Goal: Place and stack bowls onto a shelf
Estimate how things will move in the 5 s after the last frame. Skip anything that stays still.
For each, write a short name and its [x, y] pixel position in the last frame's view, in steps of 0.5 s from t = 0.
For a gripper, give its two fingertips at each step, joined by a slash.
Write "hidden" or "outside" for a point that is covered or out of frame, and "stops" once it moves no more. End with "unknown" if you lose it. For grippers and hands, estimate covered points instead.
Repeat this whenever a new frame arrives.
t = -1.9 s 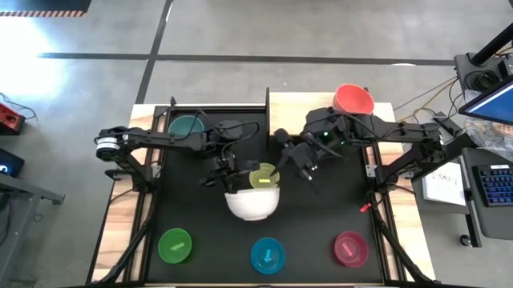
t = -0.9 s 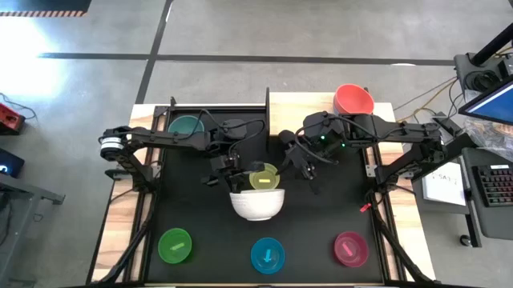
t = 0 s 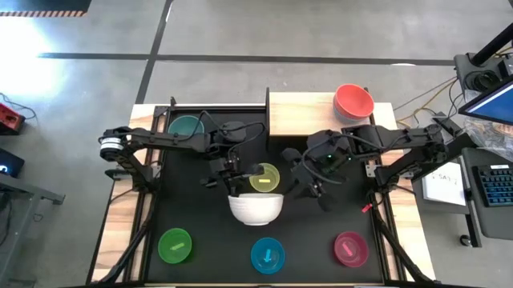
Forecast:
white bowl: [256, 208] [255, 211] [255, 212] [256, 210] [255, 201] [264, 191] [282, 161] [323, 104] [346, 83] [350, 87] [351, 92]
left gripper: [234, 200]/[237, 199] [233, 202]/[236, 201] [233, 201]/[236, 200] [233, 198]/[241, 197] [232, 194]/[250, 191] [235, 185]/[252, 179] [238, 177]/[253, 169] [239, 172]/[253, 165] [239, 167]/[254, 159] [240, 162]/[254, 155] [240, 161]/[254, 153]
right gripper: [283, 194]/[295, 202] [276, 199]/[283, 208] [277, 204]/[282, 213] [278, 207]/[281, 213] [274, 206]/[276, 209] [280, 198]/[283, 201] [296, 172]/[298, 175] [328, 118]/[331, 120] [345, 99]/[348, 101] [347, 103]/[350, 105] [347, 107]/[350, 109]

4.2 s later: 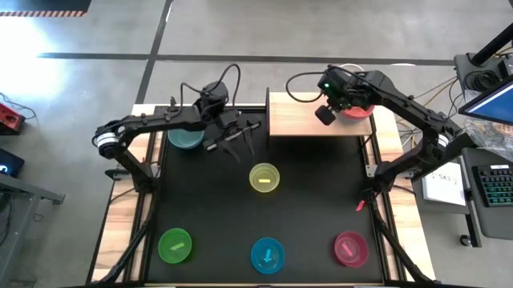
white bowl: [350, 84] [351, 89] [352, 94] [353, 98] [353, 98] [353, 99] [353, 100] stops
left gripper: [240, 163]/[254, 156] [240, 161]/[254, 154] [240, 160]/[254, 153] [240, 158]/[254, 151] [240, 158]/[254, 151] [240, 158]/[254, 151] [240, 158]/[254, 151] [240, 158]/[254, 151] [240, 158]/[254, 151] [240, 158]/[254, 150] [236, 152]/[248, 148]
right gripper: [347, 101]/[350, 102] [347, 105]/[350, 107] [347, 109]/[350, 111] [347, 112]/[350, 114] [347, 112]/[350, 114] [347, 112]/[349, 115] [347, 111]/[348, 116] [349, 109]/[346, 117] [350, 108]/[345, 118] [347, 104]/[341, 115] [305, 122]/[306, 136]

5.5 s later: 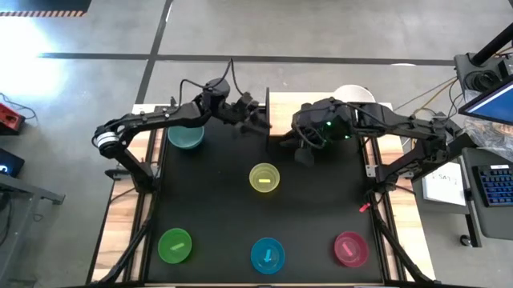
teal bowl: [186, 132] [186, 132] [186, 132] [186, 132] [186, 132] [192, 135] [212, 151] [229, 174] [249, 192] [268, 207] [277, 208]
left gripper: [265, 134]/[272, 126] [236, 138]/[244, 131] [193, 147]/[204, 140] [180, 148]/[190, 139] [181, 146]/[187, 138] [186, 146]/[189, 144] [201, 157]/[204, 155] [215, 173]/[217, 170] [237, 185]/[239, 185] [256, 195]/[259, 197] [265, 195]/[268, 198]
right gripper: [280, 134]/[279, 145] [290, 136]/[293, 148] [294, 145]/[299, 157] [294, 147]/[300, 159] [294, 147]/[300, 159] [294, 148]/[299, 160] [291, 153]/[297, 165] [289, 166]/[295, 178] [291, 181]/[297, 193] [291, 192]/[299, 204] [291, 198]/[301, 208]

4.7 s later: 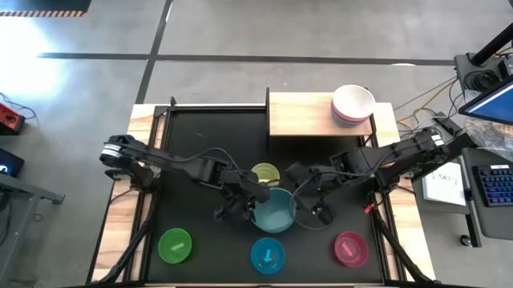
teal bowl: [274, 210] [278, 207] [283, 205] [288, 203] [293, 201] [309, 178] [331, 119] [357, 88] [354, 94] stops
left gripper: [262, 198]/[265, 200] [267, 194]/[270, 196] [270, 194]/[274, 197] [272, 196]/[279, 198] [273, 198]/[283, 200] [270, 191]/[279, 185] [268, 192]/[276, 187] stops
right gripper: [289, 194]/[298, 206] [292, 200]/[302, 210] [295, 202]/[304, 209] [298, 203]/[305, 208] [301, 204]/[305, 206] [316, 188]/[319, 190] [336, 132]/[339, 134] [355, 103]/[358, 105] [350, 108]/[353, 111] stops

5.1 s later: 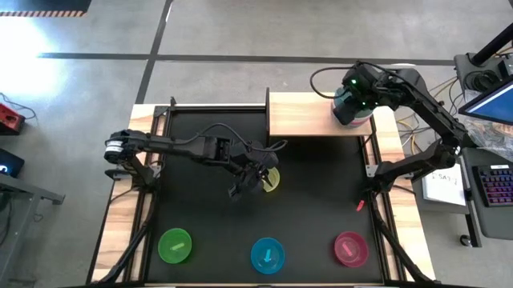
translucent yellow bowl: [264, 178] [264, 178] [264, 178] [264, 178] [264, 178] [264, 178] [264, 178] [269, 184] [281, 176] [288, 154] [290, 128]
left gripper: [265, 192]/[273, 187] [262, 192]/[272, 186] [256, 192]/[265, 186] [256, 192]/[266, 186] [252, 189]/[263, 186] [251, 185]/[260, 183] [252, 182]/[256, 182] [257, 189]/[261, 188] [269, 182]/[272, 181] [276, 161]/[280, 159] [279, 137]/[282, 135]
right gripper: [350, 111]/[353, 114] [351, 110]/[350, 116] [353, 108]/[348, 118] [351, 103]/[346, 116] [332, 126]/[333, 139] [321, 153]/[326, 165] [321, 167]/[328, 179] [322, 169]/[329, 181] [328, 168]/[334, 180] stops

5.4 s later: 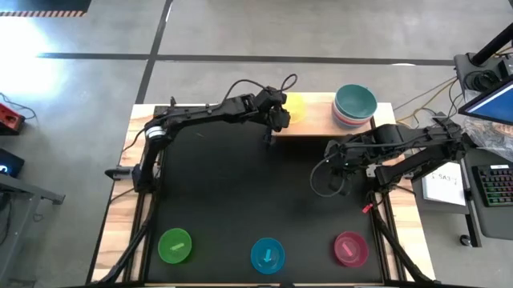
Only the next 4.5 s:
translucent pink bowl: [350, 249] [350, 249] [350, 249] [350, 249] [350, 249] [350, 249] hidden hidden [349, 242] [332, 226]
left gripper: [281, 118]/[284, 116] [283, 118]/[286, 116] [281, 119]/[288, 115] [278, 127]/[290, 120] [273, 145]/[284, 139] [263, 167]/[275, 162] [247, 177]/[260, 173] [232, 188]/[244, 183] [205, 185]/[218, 182] [198, 187]/[212, 185]
right gripper: [331, 169]/[337, 181] [331, 169]/[337, 181] [331, 169]/[337, 181] [331, 177]/[338, 188] [333, 205]/[343, 213] [336, 235]/[348, 240] [337, 243]/[349, 247] [339, 251]/[350, 254] [340, 252]/[345, 253] [323, 235]/[327, 237]

